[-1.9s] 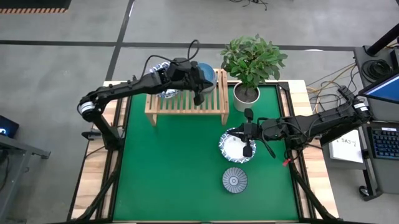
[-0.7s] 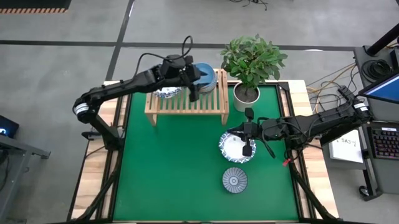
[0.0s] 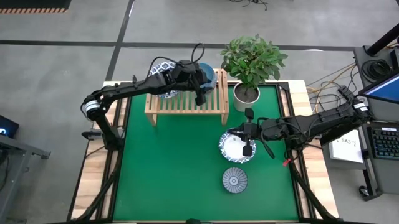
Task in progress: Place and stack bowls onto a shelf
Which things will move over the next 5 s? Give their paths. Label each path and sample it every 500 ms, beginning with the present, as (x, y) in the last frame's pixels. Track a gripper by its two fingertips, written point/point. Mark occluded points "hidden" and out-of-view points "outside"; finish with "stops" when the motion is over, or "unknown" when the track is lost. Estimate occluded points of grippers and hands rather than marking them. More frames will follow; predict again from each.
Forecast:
robot's left gripper: (211, 81)/(213, 87) (203, 81)/(203, 87) (199, 83)/(199, 89) (199, 85)/(199, 86) (203, 86)/(203, 86) (204, 87)/(204, 88) (204, 85)/(204, 90) (198, 78)/(199, 84) (182, 86)/(183, 91) (171, 93)/(172, 98) (165, 93)/(167, 99)
robot's right gripper: (227, 132)/(227, 131) (227, 132)/(227, 131) (227, 132)/(227, 131) (227, 132)/(227, 132) (227, 132)/(227, 132) (227, 132)/(227, 132) (227, 126)/(227, 126) (223, 114)/(223, 114) (210, 98)/(210, 98) (194, 76)/(194, 76) (206, 72)/(206, 72)

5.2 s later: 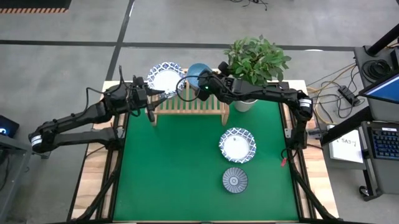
robot's left gripper: (165, 92)/(167, 97) (165, 91)/(167, 97) (165, 91)/(167, 97) (165, 91)/(167, 97) (165, 91)/(167, 97) (165, 91)/(167, 97) (165, 91)/(167, 97) (165, 92)/(167, 97) (166, 93)/(167, 98) (171, 107)/(171, 112) (184, 92)/(185, 97)
robot's right gripper: (207, 74)/(207, 74) (206, 76)/(206, 76) (204, 75)/(204, 75) (196, 80)/(197, 79) (191, 88)/(194, 82) (193, 85)/(194, 84) (198, 83)/(198, 83) (197, 85)/(198, 83) (199, 89)/(200, 86) (214, 113)/(215, 110) (222, 126)/(223, 123)

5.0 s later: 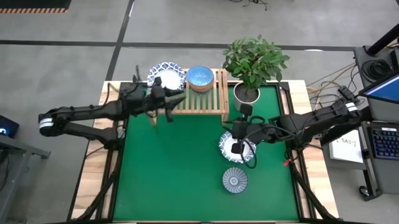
white dish with blue patterned rim: (237, 145) (237, 145) (237, 145) (237, 145) (237, 145) (237, 145) (237, 145) (237, 143) (226, 140) (203, 128) (175, 103)
robot's left gripper: (184, 92)/(185, 97) (199, 83)/(199, 84) (200, 83)/(200, 83) (185, 122)/(185, 122) (185, 134)/(185, 134) (186, 135)/(186, 135) (188, 134)/(188, 134) (188, 130)/(188, 130) (177, 116)/(177, 116) (165, 109)/(165, 109) (153, 107)/(153, 107)
robot's right gripper: (222, 126)/(223, 123) (223, 128)/(223, 126) (223, 129)/(224, 127) (224, 129)/(224, 127) (230, 129)/(230, 127) (242, 138)/(244, 131) (245, 136)/(249, 130) (244, 131)/(245, 130) (233, 128)/(233, 128) (213, 115)/(213, 115) (188, 87)/(188, 87)

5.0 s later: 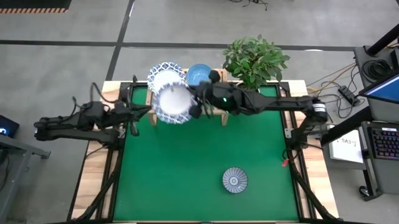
white dish with blue patterned rim: (175, 103) (164, 79) stops
navy striped bowl: (235, 180) (235, 180) (235, 180) (235, 180) (235, 180) (235, 180) (235, 180) (235, 180) (235, 179) (223, 172) (200, 151)
robot's left gripper: (153, 107)/(153, 107) (141, 105)/(141, 105) (141, 105)/(141, 105) (141, 105)/(141, 105) (141, 105)/(141, 105) (141, 105)/(141, 105) (139, 112)/(139, 112) (139, 116)/(139, 116) stops
robot's right gripper: (188, 87)/(188, 87) (179, 64)/(179, 63) (175, 62)/(177, 60) (179, 73)/(182, 67) (192, 129)/(194, 125) (218, 163)/(223, 158) (221, 187)/(227, 184) (221, 187)/(225, 184) (221, 185)/(223, 183) (219, 185)/(219, 185) (190, 165)/(190, 165)

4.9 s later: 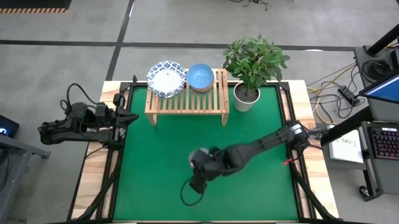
navy striped bowl: (201, 161) (194, 109) (195, 90) (198, 78) (199, 73) stops
robot's left gripper: (139, 116)/(139, 116) (139, 116)/(139, 116) (139, 116)/(139, 116) (139, 116)/(139, 116) (139, 116)/(139, 116) (140, 116)/(140, 116) (147, 117)/(147, 117) (172, 104)/(172, 104) (186, 90)/(186, 90) (189, 85)/(189, 85) (189, 83)/(189, 83)
robot's right gripper: (197, 172)/(197, 171) (183, 127)/(184, 126) (195, 86)/(195, 86) (197, 83)/(197, 83) (196, 85)/(198, 81) (197, 102)/(198, 97) (209, 113)/(210, 110) (222, 103)/(222, 103) (217, 91)/(217, 91) (213, 86)/(213, 86) (214, 83)/(214, 83)

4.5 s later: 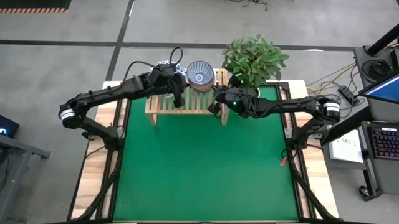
robot's left gripper: (189, 85)/(189, 85) (189, 83)/(189, 83) (189, 83)/(189, 83) (191, 86)/(191, 86) (184, 73)/(184, 73) (186, 75)/(186, 75) (187, 77)/(187, 77) (181, 85)/(181, 85) (168, 128)/(168, 128) (153, 133)/(153, 133) (150, 136)/(150, 136)
robot's right gripper: (213, 86)/(213, 86) (214, 83)/(214, 83) (214, 79)/(214, 79) (209, 85)/(209, 85) (215, 75)/(215, 75) (213, 77)/(213, 77) (209, 83)/(209, 83) (214, 97)/(214, 97) (229, 120)/(229, 120) (245, 122)/(245, 121) (250, 125)/(250, 125)

